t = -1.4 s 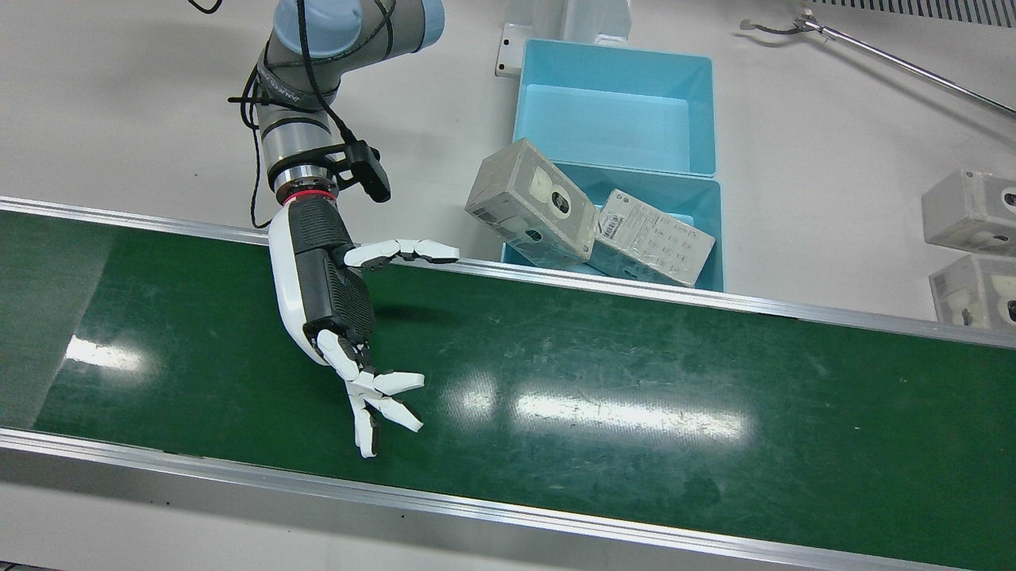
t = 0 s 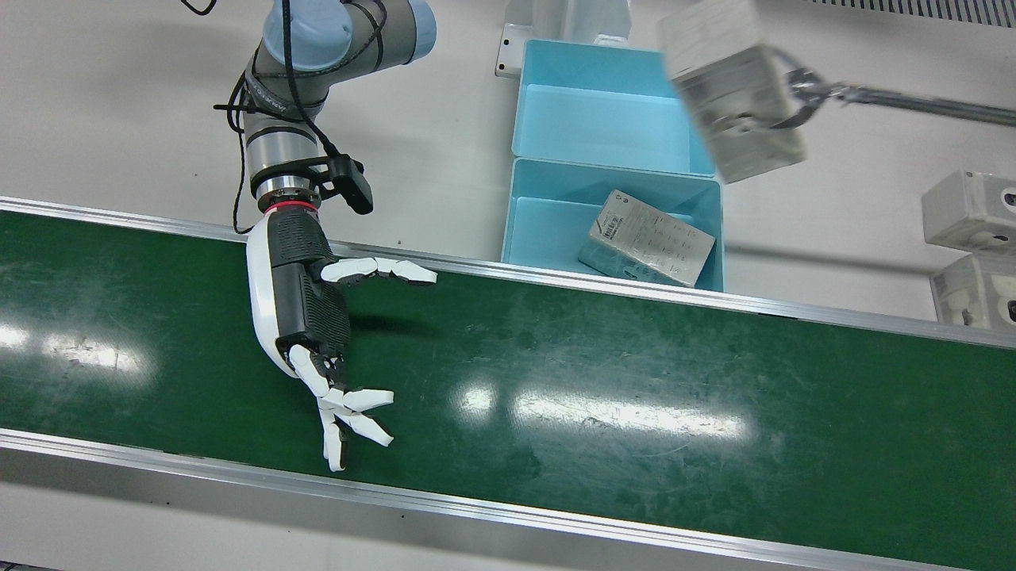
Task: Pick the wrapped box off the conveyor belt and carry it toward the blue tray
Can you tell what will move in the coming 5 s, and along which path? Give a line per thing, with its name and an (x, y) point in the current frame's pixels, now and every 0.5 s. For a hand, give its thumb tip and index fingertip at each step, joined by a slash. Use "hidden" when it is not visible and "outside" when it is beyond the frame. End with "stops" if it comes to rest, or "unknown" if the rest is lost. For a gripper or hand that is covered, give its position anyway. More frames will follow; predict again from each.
plastic-wrapped white box: hidden hidden (1010, 481) (995, 471) (954, 459) (900, 447) (845, 435) (773, 425) (702, 415) (627, 404) (551, 394)
white box with round product picture: (732, 87) (826, 107) (921, 126) (939, 131) stops
metal reacher tool with claw: (876, 97) (871, 89) (866, 81) stops
white and black robot hand: (437, 278)/(392, 397) (430, 278)/(384, 400) (424, 279)/(376, 404) (420, 279)/(373, 404) (429, 281)/(380, 407) (444, 284)/(395, 411) (460, 287)/(410, 416) (466, 295)/(416, 433) (471, 303)/(423, 450) (476, 307)/(429, 456) (480, 309)/(435, 456)

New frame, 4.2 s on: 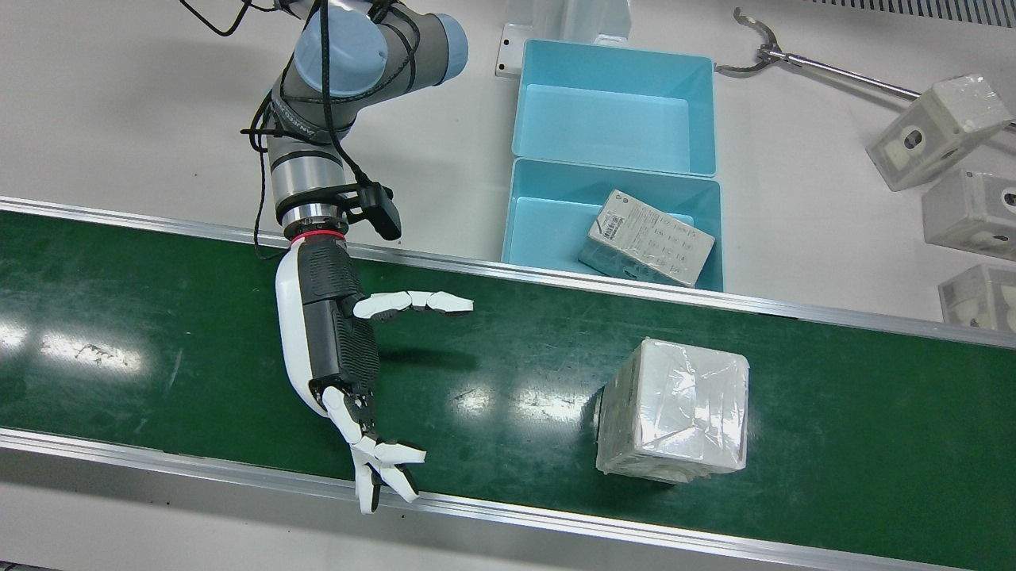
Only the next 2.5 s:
plastic-wrapped white box: (673, 411) (597, 400) (520, 389) (468, 361) (511, 265) (555, 168)
white and black robot hand: (473, 306)/(426, 457) (478, 308)/(432, 456) (482, 309)/(438, 456) (488, 294)/(452, 431) (502, 209)/(496, 312) (515, 125)/(540, 192)

